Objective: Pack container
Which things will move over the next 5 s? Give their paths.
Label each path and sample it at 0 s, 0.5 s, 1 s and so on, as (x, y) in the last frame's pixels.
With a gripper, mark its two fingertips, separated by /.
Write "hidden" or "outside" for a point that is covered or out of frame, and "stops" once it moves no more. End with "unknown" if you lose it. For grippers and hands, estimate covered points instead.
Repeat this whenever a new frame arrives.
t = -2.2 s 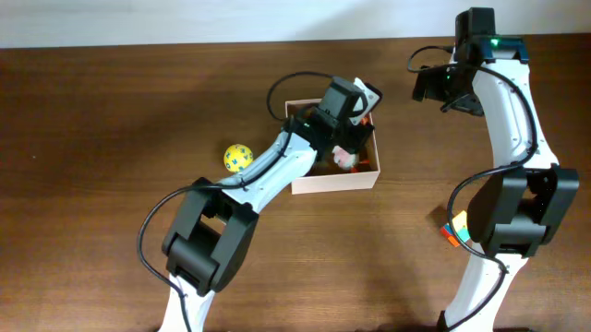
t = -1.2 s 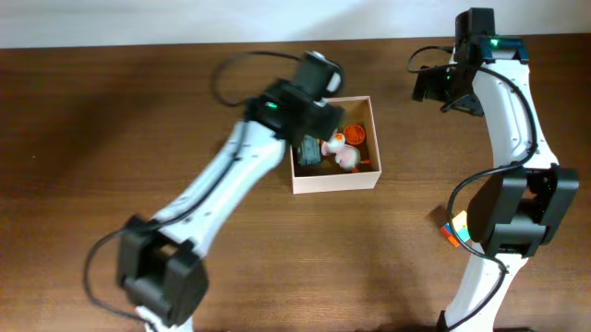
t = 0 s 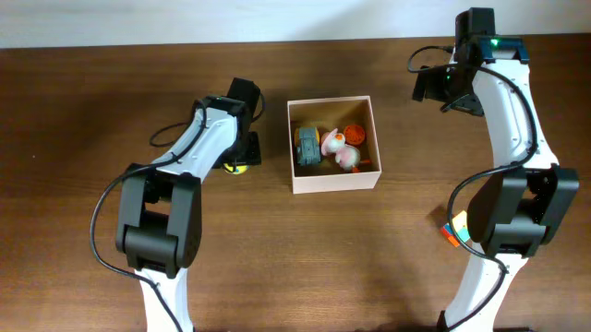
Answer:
yellow ball with blue marks: (236, 160) (237, 151) (255, 124) hidden hidden hidden (325, 165) stops
robot's left gripper: (225, 165)/(250, 163) (227, 153)/(251, 150) (256, 121)/(283, 122) (311, 125)/(334, 140) (313, 142)/(336, 160) (308, 140)/(342, 165) (309, 139)/(342, 164) (270, 105)/(311, 120) (175, 103)/(219, 95) stops

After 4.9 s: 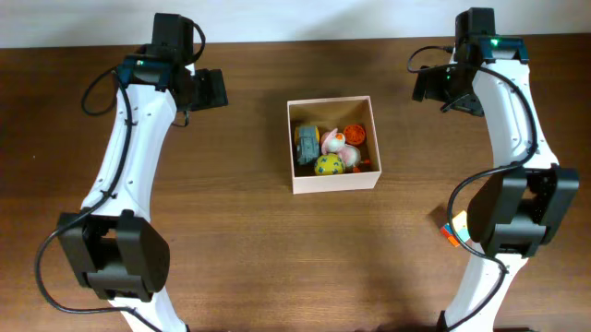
robot's left gripper: (173, 103)/(218, 95) (138, 48)/(189, 35) (107, 103)/(160, 86) (130, 189)/(178, 179) (146, 211)/(193, 206) stops
robot's right gripper: (418, 96)/(460, 107) (418, 96)/(460, 107) (418, 96)/(460, 107) (418, 96)/(460, 107) (418, 96)/(460, 107) (418, 96)/(460, 107) (418, 96)/(460, 107) (418, 96)/(460, 107) (418, 98)/(460, 109) (412, 79)/(460, 88) (417, 135)/(467, 141)

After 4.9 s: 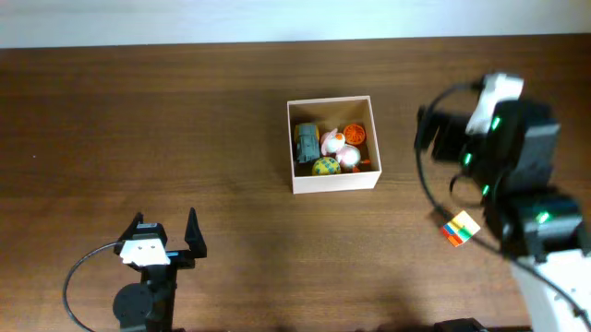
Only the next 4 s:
robot's right gripper: (420, 110)/(473, 116) (419, 184)/(467, 188) (404, 219)/(449, 217) stops

